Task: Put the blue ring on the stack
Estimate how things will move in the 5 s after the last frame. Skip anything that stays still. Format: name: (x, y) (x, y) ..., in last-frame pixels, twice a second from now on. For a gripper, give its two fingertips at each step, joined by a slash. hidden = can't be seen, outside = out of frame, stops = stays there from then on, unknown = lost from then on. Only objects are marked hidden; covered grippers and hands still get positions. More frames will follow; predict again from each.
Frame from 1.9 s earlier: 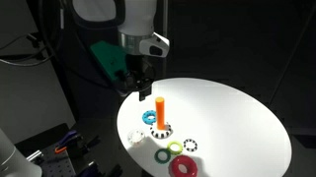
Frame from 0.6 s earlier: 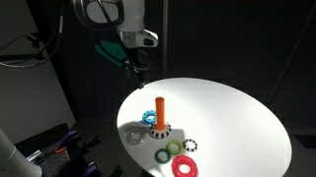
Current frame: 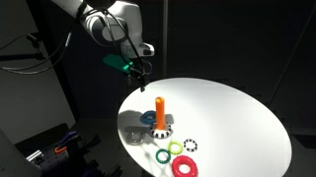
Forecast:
blue ring: (150, 117) (150, 117) (150, 117) (150, 117) (150, 117) (150, 117) (150, 117) (150, 117) (150, 117) (152, 115) (155, 111)
gripper: (142, 92)/(130, 85) (148, 99)/(136, 93) (148, 99)/(136, 93) (150, 104)/(138, 99) (149, 110)/(138, 105) (150, 112)/(139, 108) (151, 114)/(140, 109) (151, 116)/(140, 110) (150, 117)/(142, 113) (149, 115)/(145, 113) (152, 110)/(148, 108)

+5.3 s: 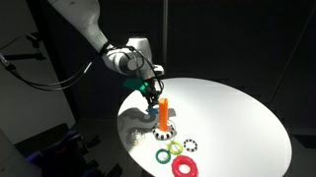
blue ring: (157, 108) (159, 98) (163, 90) (166, 83) (167, 83) (167, 87) (165, 92) (164, 95) (164, 96) (164, 98) (163, 100)
gripper: (154, 106)/(150, 104) (156, 98)/(152, 96) (160, 89)/(156, 88) (163, 82)/(159, 81) (163, 81)/(158, 79) (164, 85)/(159, 84) (162, 91)/(157, 89) (160, 93)/(155, 91) (161, 94)/(155, 93) (160, 95)/(155, 94) (160, 98)/(154, 96)

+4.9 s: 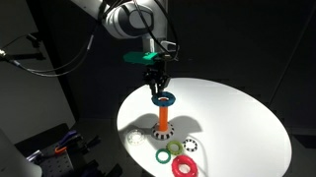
gripper: (160, 97)/(154, 95) (160, 98)/(154, 96) (160, 98)/(155, 97) (160, 98)/(155, 97) (161, 98)/(156, 97) (166, 99)/(155, 95) (169, 98)/(154, 93) (170, 96)/(155, 91) stops

